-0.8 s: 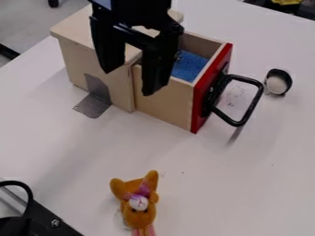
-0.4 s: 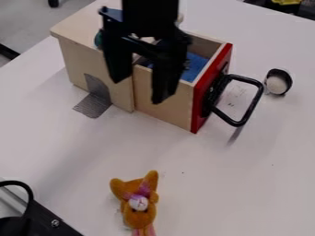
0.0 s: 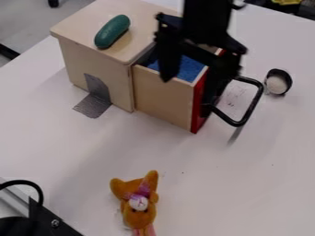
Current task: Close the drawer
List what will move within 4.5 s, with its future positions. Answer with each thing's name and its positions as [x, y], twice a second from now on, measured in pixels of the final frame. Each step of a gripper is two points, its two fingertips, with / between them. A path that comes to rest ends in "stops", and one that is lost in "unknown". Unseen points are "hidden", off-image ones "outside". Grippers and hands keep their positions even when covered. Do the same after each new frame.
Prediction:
wooden drawer with red front and black handle: [186, 80] [186, 80] [186, 80] [186, 80] [183, 80] [161, 72] [136, 63] [129, 60] stops
black robot gripper: [167, 80]/[205, 112] [211, 81]/[251, 101] [232, 89]/[269, 108] [233, 109]/[258, 124] [231, 123]/[245, 134] [208, 117]/[218, 126] [179, 106]/[188, 114] [169, 101]/[179, 110] [173, 92]/[188, 104] [184, 69]/[210, 90]

